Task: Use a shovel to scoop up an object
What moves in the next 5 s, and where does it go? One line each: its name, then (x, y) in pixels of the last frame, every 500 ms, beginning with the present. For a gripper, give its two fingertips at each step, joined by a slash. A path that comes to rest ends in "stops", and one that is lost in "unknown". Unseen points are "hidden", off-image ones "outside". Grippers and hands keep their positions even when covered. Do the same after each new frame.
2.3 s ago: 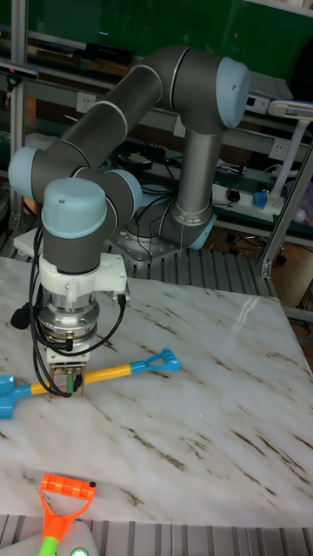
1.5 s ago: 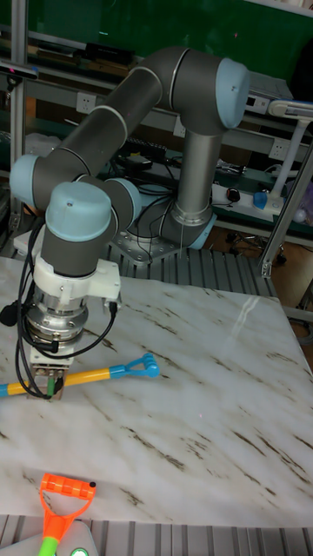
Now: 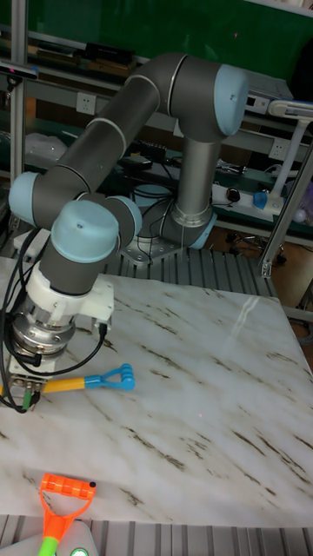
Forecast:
blue and yellow toy shovel: (29, 389) (37, 390) (45, 390) (47, 384) (44, 373) (46, 364) (51, 357) (55, 349) (64, 347) (66, 345) (64, 342)
robot gripper: (21, 397)/(21, 385) (27, 398)/(28, 386) (36, 398)/(37, 386) (39, 391)/(40, 380) (36, 380)/(38, 369) (38, 371)/(40, 360) (43, 363)/(45, 352) (47, 355)/(49, 344) (57, 353)/(58, 343) (59, 351)/(61, 340) (56, 348)/(59, 338)

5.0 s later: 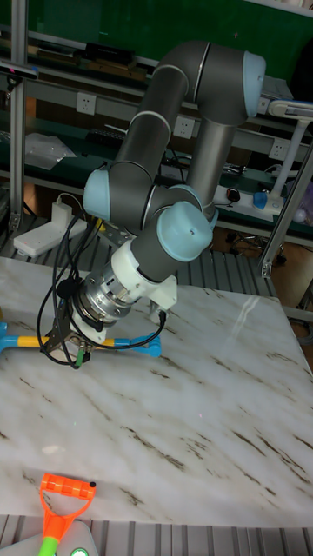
blue and yellow toy shovel: (64, 342) (60, 344) (57, 346) (61, 343) (72, 332) (82, 322) (91, 314) (93, 306) (94, 299) (96, 292) (100, 285)
gold tissue pack: (0, 314) hidden hidden hidden hidden (2, 302) (6, 298) (11, 286) (16, 275) (23, 262) (37, 244)
robot gripper: (56, 348)/(59, 338) (52, 349)/(55, 339) (50, 351)/(53, 340) (54, 349)/(57, 338) (65, 338)/(68, 327) (76, 328)/(79, 317) (85, 318)/(89, 308) (85, 310)/(89, 301) (85, 302)/(90, 293) (85, 293)/(91, 285) (85, 281)/(94, 276)

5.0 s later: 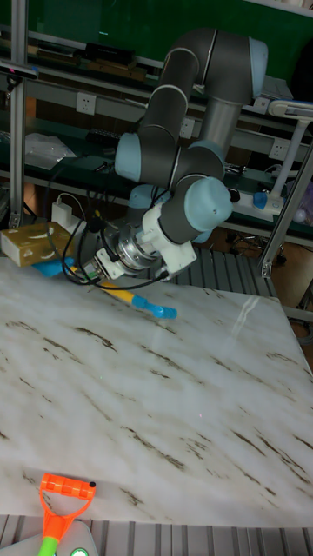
blue and yellow toy shovel: (100, 285) (101, 287) (102, 291) (101, 302) (100, 316) (93, 337) (88, 348) stops
gold tissue pack: (37, 244) (57, 244) (81, 245) (101, 251) (116, 256) (114, 261) (113, 264) stops
robot gripper: (85, 281)/(94, 276) (89, 283)/(98, 279) (92, 288)/(103, 284) (94, 300)/(105, 299) (94, 311)/(107, 313) (88, 318)/(108, 321) (80, 327)/(118, 328) (77, 322)/(128, 324) (85, 320)/(131, 323) (99, 350)/(136, 353) (112, 381)/(141, 383)

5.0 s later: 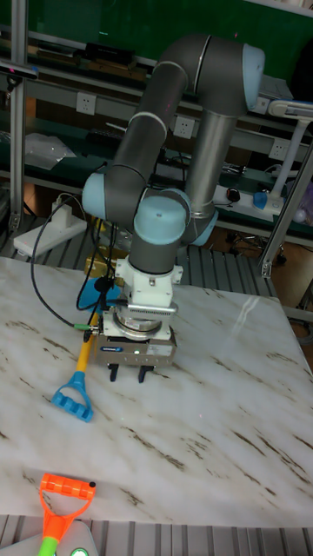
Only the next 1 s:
robot gripper: (112, 381)/(141, 383) (124, 366)/(142, 367) (137, 348)/(144, 348)

